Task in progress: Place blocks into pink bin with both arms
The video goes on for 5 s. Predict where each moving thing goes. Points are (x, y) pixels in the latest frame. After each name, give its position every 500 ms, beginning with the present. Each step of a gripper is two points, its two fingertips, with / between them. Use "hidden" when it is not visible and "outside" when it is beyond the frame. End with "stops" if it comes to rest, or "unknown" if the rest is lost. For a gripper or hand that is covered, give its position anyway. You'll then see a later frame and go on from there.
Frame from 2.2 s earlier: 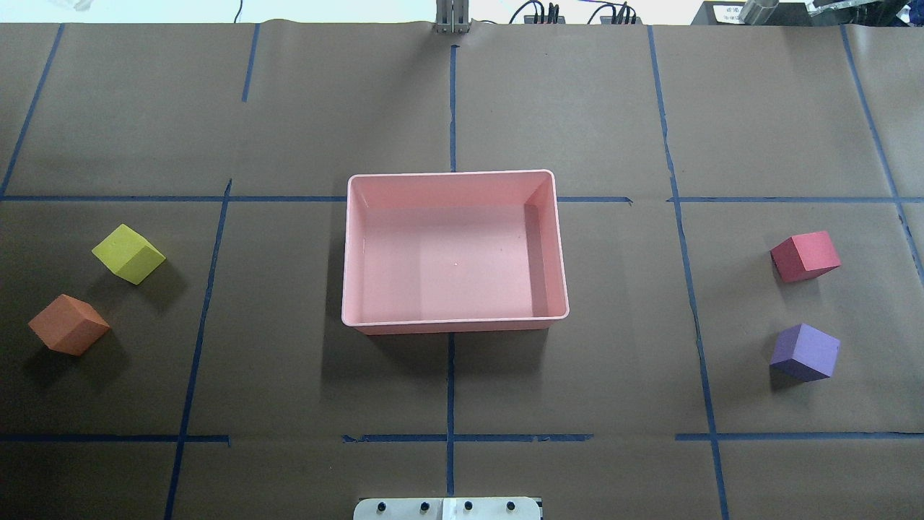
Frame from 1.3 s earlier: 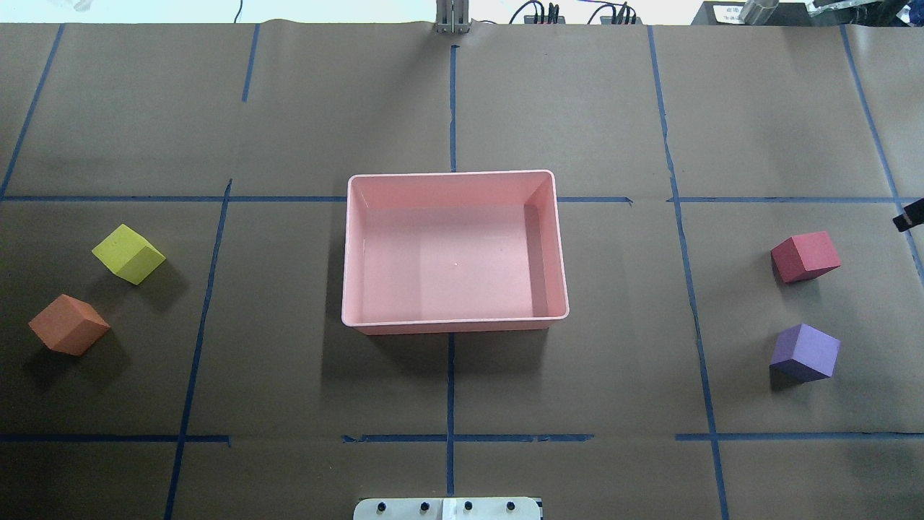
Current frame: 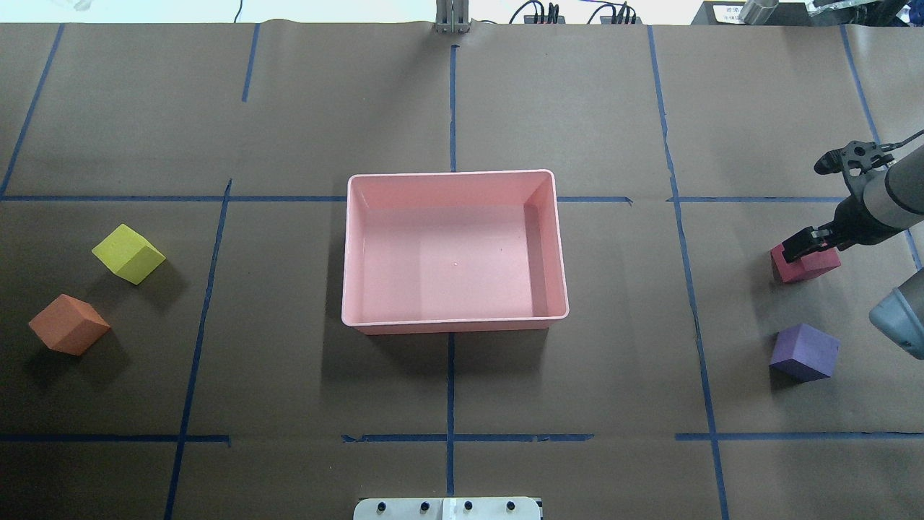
red block: (806, 257) (746, 232) (645, 202) (522, 221) (436, 273) stops
yellow block: (129, 254) (129, 254) (129, 254) (129, 254) (129, 254) (129, 254) (129, 254) (129, 255) (146, 246) (189, 218) (232, 189)
robot's left gripper: outside outside outside outside outside (11, 213)/(48, 240) (77, 234)/(115, 258) (108, 252)/(145, 275) (121, 250)/(157, 273) (151, 239)/(175, 252) (225, 187)/(254, 191)
robot's right gripper: (783, 267)/(829, 256) (745, 242)/(777, 237) (618, 191)/(654, 194) (478, 205)/(519, 215) (419, 240)/(480, 255) (476, 218)/(539, 223) (541, 203)/(604, 204) (553, 205)/(617, 205) (559, 206)/(622, 206) (602, 188)/(664, 183) (749, 201)/(808, 185)

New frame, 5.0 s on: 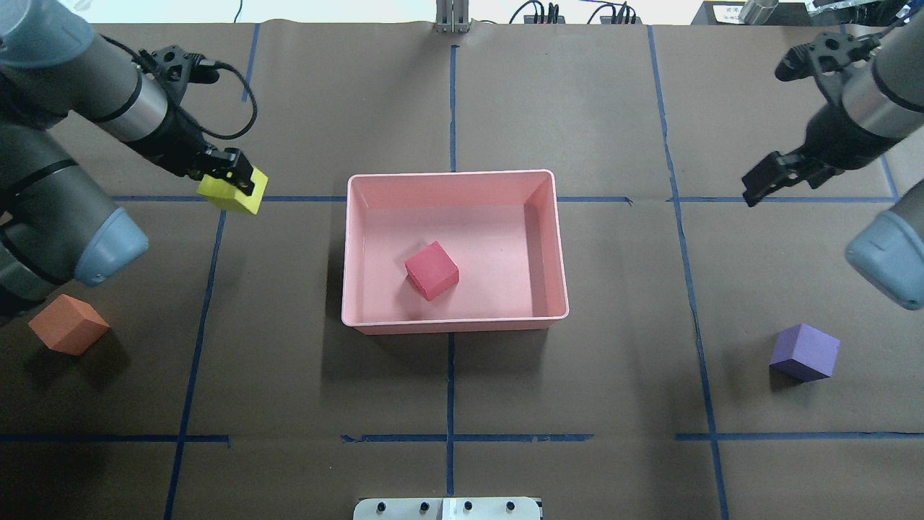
yellow block: (232, 189) (328, 207) (410, 227) (403, 222) stops
purple block: (806, 352) (806, 352) (806, 352) (806, 352) (806, 352) (802, 352) (776, 339) (716, 305) (601, 258) (514, 258) (508, 289)
robot's left gripper: (225, 187)/(254, 191) (358, 195)/(397, 192) (368, 207)/(428, 202) (368, 208)/(428, 203) (364, 210)/(423, 205) (358, 213)/(418, 209) (351, 216)/(411, 214) (323, 218)/(381, 222) (249, 204)/(301, 225) (153, 203)/(197, 235) (88, 227)/(128, 264)
robot's right gripper: (749, 201)/(808, 185) (859, 258)/(912, 233) (833, 293)/(873, 258) (807, 342)/(835, 298) (804, 373)/(826, 329) (804, 384)/(825, 341) (779, 367)/(799, 342) (689, 318)/(722, 310) (566, 257)/(607, 266) (471, 241)/(519, 259) (480, 247)/(546, 259)

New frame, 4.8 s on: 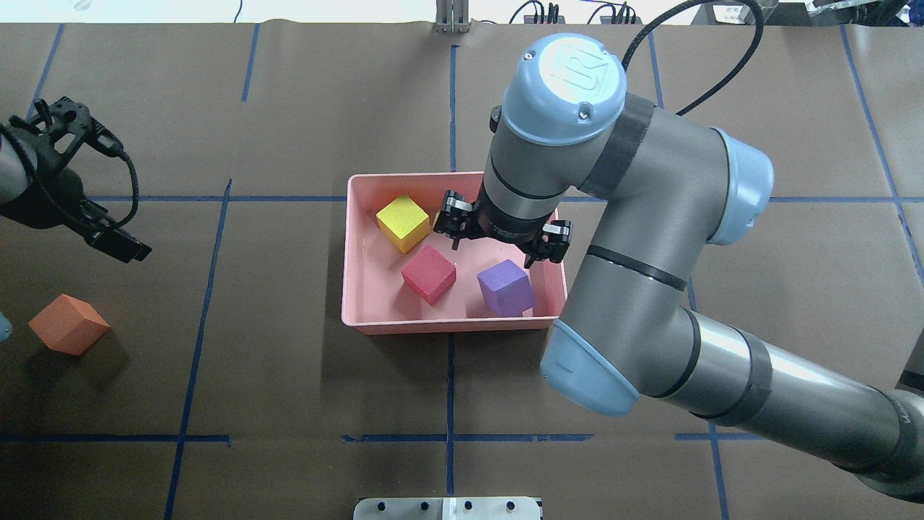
orange block: (69, 325) (69, 325) (69, 325) (69, 325) (69, 325) (69, 325) (69, 325) (70, 325) (72, 326) (140, 250) (240, 193)
robot's left gripper: (106, 216)/(148, 252) (49, 245)/(84, 287) (15, 260)/(47, 303) (7, 269)/(36, 312) (7, 282)/(37, 319) (19, 297)/(53, 329) (48, 305)/(80, 336) (70, 304)/(95, 330) (85, 307)/(102, 325) (132, 238)/(154, 250) (250, 168)/(282, 172)
robot's right gripper: (460, 242)/(524, 260) (544, 237)/(610, 239) (682, 207)/(744, 197) (847, 221)/(902, 195) (908, 235)/outside (911, 240)/outside (912, 241)/outside (913, 243)/outside (913, 243)/outside outside outside

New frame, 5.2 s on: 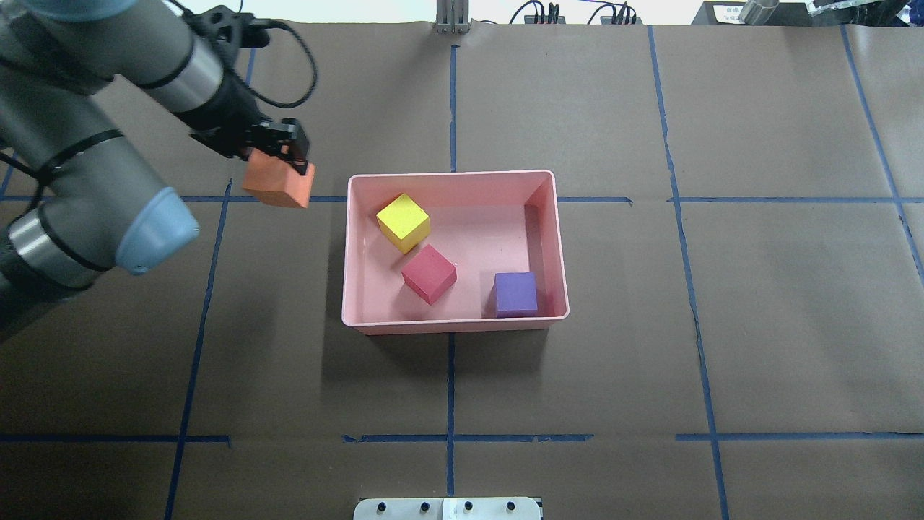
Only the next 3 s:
orange block: (279, 178) (471, 212) (478, 242) (476, 225) stops
robot's left gripper: (308, 171)/(341, 172) (448, 202)/(487, 197) (440, 214)/(501, 208) (327, 202)/(387, 210) (88, 145)/(141, 168) outside outside

